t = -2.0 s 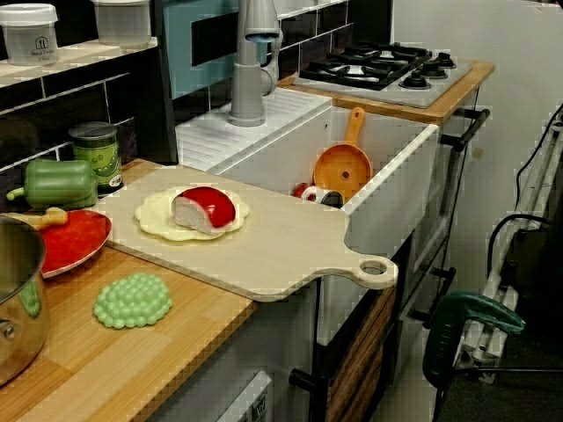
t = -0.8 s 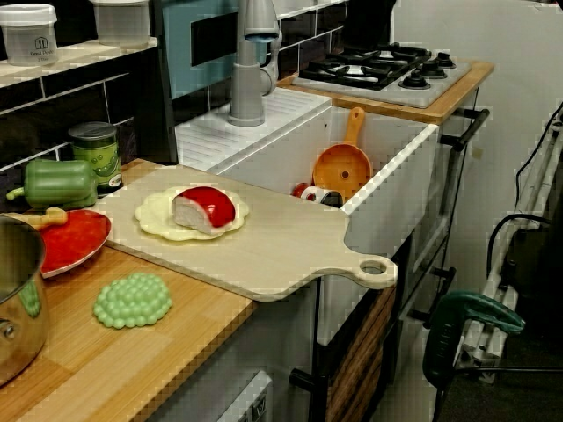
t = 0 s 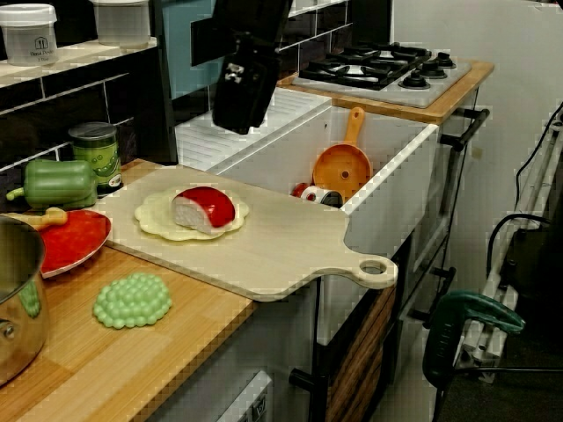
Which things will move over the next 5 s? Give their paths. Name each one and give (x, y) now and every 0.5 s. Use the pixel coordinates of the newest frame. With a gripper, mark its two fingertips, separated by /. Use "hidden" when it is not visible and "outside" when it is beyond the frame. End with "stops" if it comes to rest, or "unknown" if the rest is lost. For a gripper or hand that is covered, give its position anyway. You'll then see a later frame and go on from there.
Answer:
black robot gripper: (230, 129)/(247, 123) (208, 142)/(228, 135) (187, 154)/(208, 146) (186, 164)/(215, 153) (185, 174)/(221, 159) (184, 185)/(226, 167) (185, 197)/(226, 178) (186, 206)/(226, 186) (185, 212)/(224, 191) (181, 219)/(222, 197) (178, 227)/(220, 203)

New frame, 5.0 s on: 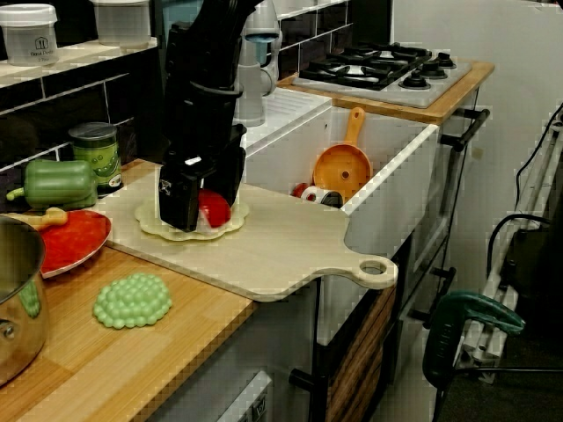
red and white toy sushi: (201, 210) (201, 212) (209, 212) (230, 209) (251, 206) (267, 204) (262, 205) (273, 216) (279, 229) (278, 239) (275, 244)
black robot gripper: (178, 227)/(220, 203) (185, 225)/(220, 203) (198, 224)/(229, 202) (220, 222)/(250, 199) (241, 220)/(272, 196) (257, 219)/(288, 194) (252, 221)/(284, 195) (264, 233)/(294, 206) (271, 244)/(300, 218) (268, 249)/(298, 224) (259, 242)/(289, 217)

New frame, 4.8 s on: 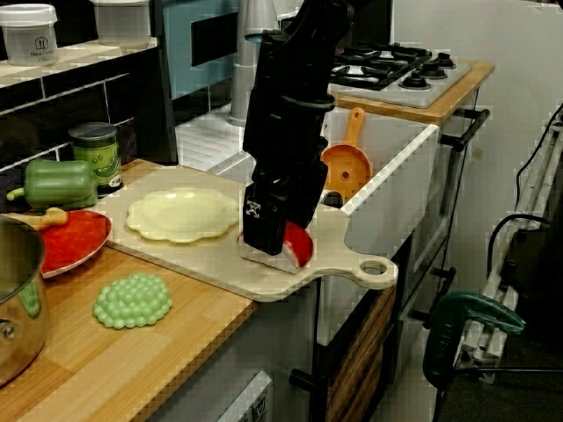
black robot gripper: (262, 250)/(293, 225) (253, 230)/(283, 204) (245, 210)/(272, 183) (234, 202)/(256, 175) (223, 200)/(237, 175) (218, 169)/(226, 146) (212, 171)/(204, 145) (205, 182)/(179, 152) (196, 199)/(163, 165) (186, 223)/(160, 188) (186, 255)/(160, 219)

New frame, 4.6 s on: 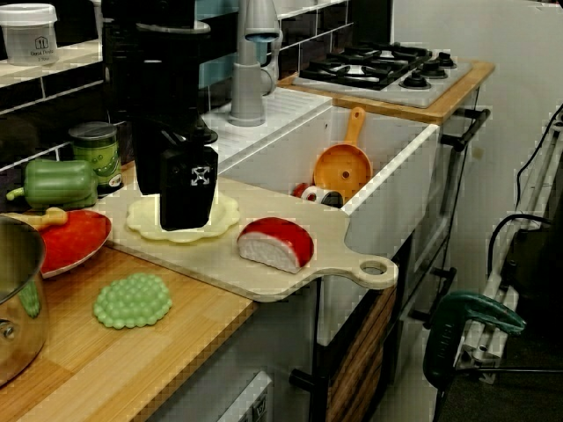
green toy pea cluster: (133, 301) (133, 301) (133, 301) (133, 301) (133, 301) (133, 301) (133, 301) (131, 300) (124, 294) (118, 290) (112, 286)
black robot gripper: (184, 228)/(159, 193) (186, 262)/(160, 225) (189, 296)/(161, 258) (191, 330)/(163, 291) (186, 341)/(164, 310) (180, 346)/(165, 325) (167, 339)/(157, 325) (146, 318)/(137, 304) (134, 314)/(124, 300) (135, 317)/(125, 302) (135, 320)/(126, 305)

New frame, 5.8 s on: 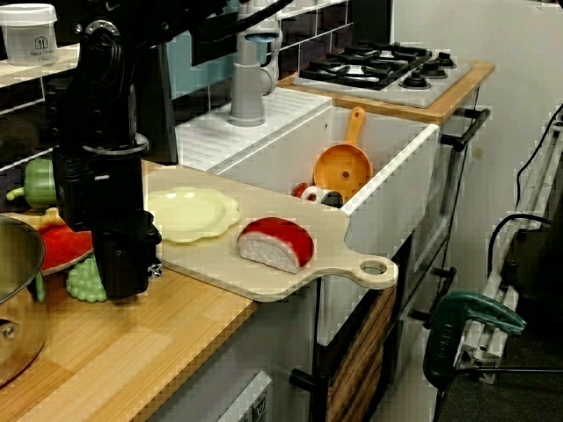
black robot gripper: (128, 295)/(117, 282) (144, 274)/(135, 253) (161, 253)/(153, 223) (177, 235)/(172, 198) (189, 229)/(194, 192) (201, 224)/(217, 186) (233, 223)/(254, 187) (271, 223)/(295, 191) (279, 235)/(303, 203) (279, 250)/(302, 217) (280, 265)/(301, 231)

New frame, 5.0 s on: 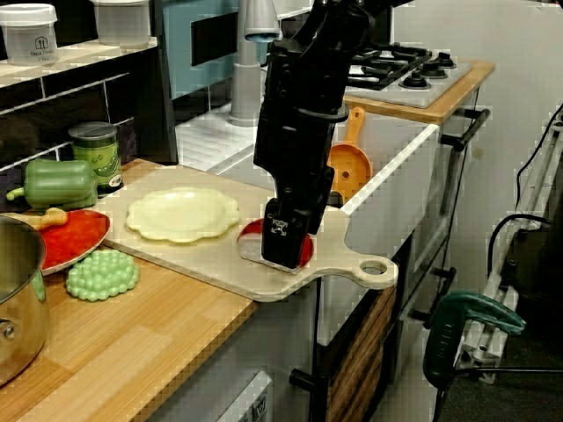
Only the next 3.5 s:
red and white toy sushi: (275, 244) (271, 247) (263, 236) (246, 203) (223, 186) (203, 179) (205, 190) (206, 201)
black robot gripper: (280, 265)/(301, 231) (274, 266)/(293, 233) (264, 253)/(282, 222) (248, 219)/(265, 191) (223, 202)/(240, 175) (201, 192)/(218, 165) (197, 198)/(216, 169) (193, 204)/(215, 172)

